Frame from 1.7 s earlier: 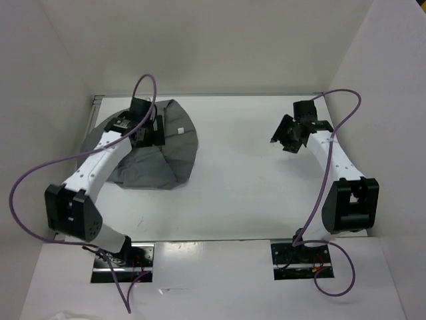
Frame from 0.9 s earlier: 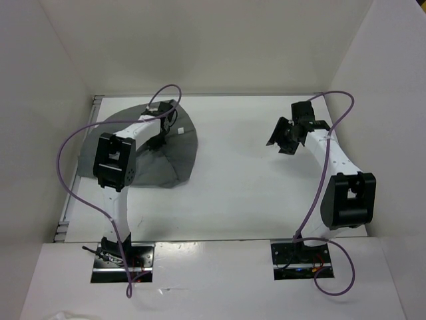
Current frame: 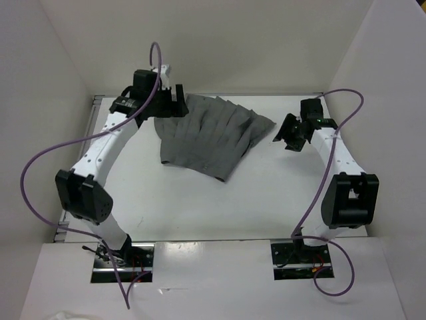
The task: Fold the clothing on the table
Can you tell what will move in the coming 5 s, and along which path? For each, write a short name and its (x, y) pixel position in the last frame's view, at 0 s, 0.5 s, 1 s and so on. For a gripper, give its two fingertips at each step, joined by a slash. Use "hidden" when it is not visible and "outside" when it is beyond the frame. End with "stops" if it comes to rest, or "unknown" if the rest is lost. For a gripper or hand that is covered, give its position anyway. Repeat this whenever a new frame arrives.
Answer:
grey pleated skirt: (209, 134) (209, 134) (210, 134) (211, 134) (212, 133) (207, 131) (208, 130) (226, 141) (227, 142) (201, 107) (205, 116)
robot's left gripper: (169, 111)/(188, 111) (163, 148)/(182, 147) (166, 160)/(181, 159) (169, 159)/(184, 158) (167, 159)/(182, 156) (159, 158)/(174, 154) (143, 157)/(155, 148) (155, 163)/(167, 154) (168, 164)/(179, 157) (147, 161)/(158, 152) (150, 166)/(160, 157)
robot's right gripper: (274, 140)/(284, 147) (233, 162)/(244, 165) (227, 169)/(227, 169) (230, 147)/(242, 149) (217, 160)/(229, 161) (214, 156)/(214, 156) (207, 110)/(207, 110) (270, 160)/(270, 160) (249, 147)/(249, 147) (221, 63)/(221, 63) (261, 185)/(261, 185)

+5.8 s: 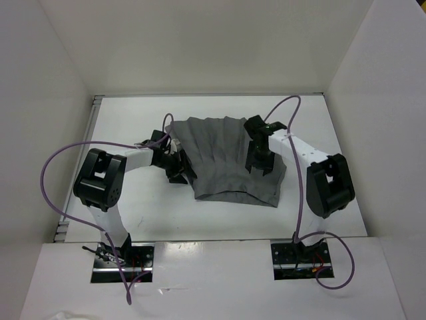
grey pleated skirt: (228, 159) (229, 159) (241, 164) (242, 165) (223, 157) (214, 149) (210, 144) stops
robot's left gripper: (188, 182)/(196, 177) (186, 181)/(195, 176) (181, 178)/(189, 172) (188, 177)/(196, 171) (183, 172)/(192, 166) (165, 165)/(170, 161) (170, 177)/(174, 173) (175, 180)/(177, 176) (185, 180)/(185, 180) (183, 175)/(183, 175) (182, 176)/(182, 176)
robot's right gripper: (251, 172)/(263, 174) (253, 180)/(253, 180) (273, 169)/(279, 170) (260, 170)/(263, 170) (228, 177)/(230, 177) (212, 153)/(214, 154) (210, 143)/(214, 145) (225, 136)/(229, 138) (233, 149)/(238, 152) (258, 160)/(267, 165) (249, 172)/(258, 176)

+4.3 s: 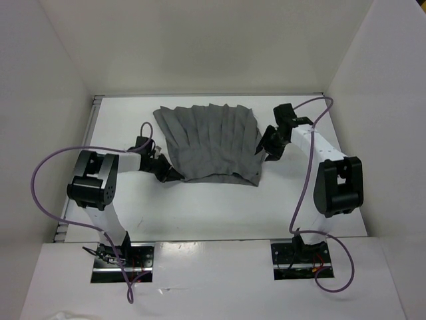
grey pleated skirt: (210, 143) (210, 143) (210, 143) (209, 145) (207, 148) (205, 151) (204, 151) (204, 151) (204, 151) (203, 148) (201, 134)
robot's left gripper: (183, 178)/(183, 178) (182, 176)/(182, 176) (181, 177)/(181, 177) (173, 176)/(173, 176) (167, 180)/(167, 180) (166, 180)/(169, 177) (167, 180)/(169, 176) (160, 179)/(165, 172) (159, 181)/(164, 173) (164, 178)/(168, 173) (168, 174)/(168, 174)
robot's right gripper: (256, 154)/(265, 160) (255, 166)/(264, 171) (254, 180)/(254, 180) (266, 178)/(266, 178) (268, 180)/(279, 184) (243, 184)/(254, 189) (237, 187)/(248, 191) (244, 193)/(244, 193) (244, 193)/(244, 193) (244, 193)/(244, 193) (245, 186)/(245, 186)

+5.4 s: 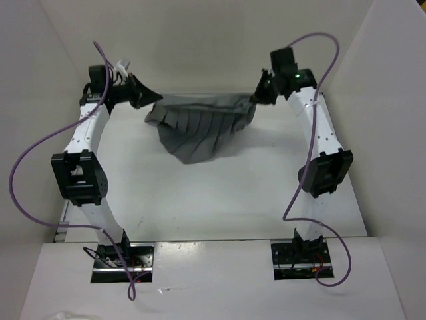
grey pleated skirt: (200, 123) (212, 132) (219, 165) (210, 150) (214, 162) (218, 175) (218, 175) (216, 163) (214, 154) stops
robot's left gripper: (162, 97)/(162, 97) (158, 81)/(158, 81) (157, 120)/(157, 120) (172, 107)/(172, 107) (170, 97)/(170, 97) (171, 196)/(180, 185) (182, 161)/(182, 161) (176, 156)/(176, 156) (161, 129)/(173, 120) (161, 190)/(174, 184) (170, 193)/(181, 189)
robot's right gripper: (251, 102)/(251, 102) (259, 98)/(259, 98) (275, 117)/(275, 117) (256, 112)/(256, 112) (265, 99)/(265, 99) (264, 183)/(273, 189) (259, 174)/(259, 174) (255, 168)/(255, 168) (253, 142)/(259, 144) (263, 184)/(270, 187) (263, 190)/(270, 193)

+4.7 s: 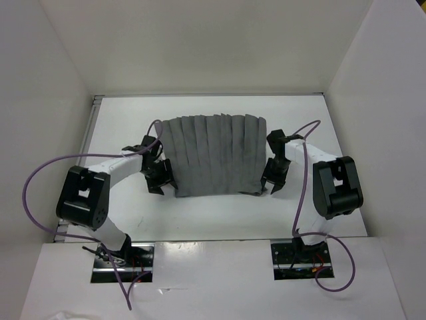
grey pleated skirt: (214, 154) (215, 154) (216, 154) (215, 153) (214, 147) (213, 145) (213, 146) (212, 149) (211, 152) (209, 159) (206, 165)
robot's left gripper: (164, 193)/(177, 188) (179, 194)/(181, 193) (183, 194)/(183, 194) (184, 194)/(184, 194) (185, 185)/(185, 185) (184, 186)/(184, 186) (183, 185)/(183, 185) (177, 129)/(177, 129) (172, 169)/(172, 169) (168, 165)/(168, 165) (166, 166)/(166, 166)
robot's right gripper: (263, 190)/(271, 193) (262, 190)/(270, 193) (258, 186)/(266, 189) (260, 197)/(260, 197) (257, 174)/(263, 176) (262, 172)/(270, 175) (261, 175)/(261, 175) (262, 122)/(262, 122) (263, 166)/(263, 166) (262, 158)/(262, 158) (252, 147)/(252, 147)

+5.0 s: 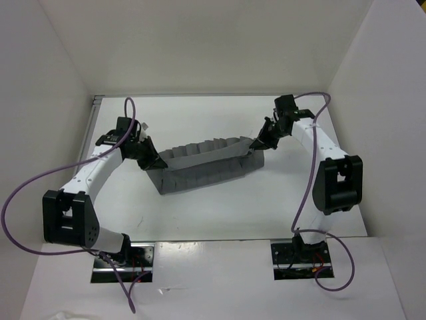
grey pleated skirt: (206, 165) (207, 163) (207, 161) (207, 161) (209, 161) (216, 160) (212, 155) (211, 155) (211, 152) (212, 148) (212, 145)
robot's left gripper: (166, 166)/(166, 166) (156, 153)/(165, 145) (144, 172)/(158, 159) (148, 192)/(163, 179) (158, 182)/(169, 169) (178, 176)/(178, 176) (174, 155)/(174, 155) (174, 154)/(174, 154) (186, 131)/(186, 131) (189, 138)/(189, 138) (189, 132)/(189, 132)
robot's right gripper: (252, 148)/(252, 148) (246, 126)/(254, 131) (251, 126)/(261, 130) (241, 131)/(250, 135) (239, 132)/(249, 136) (236, 135)/(246, 138) (216, 164)/(216, 164) (212, 172)/(212, 172) (196, 174)/(196, 174) (204, 156)/(206, 156) (244, 141)/(252, 144)

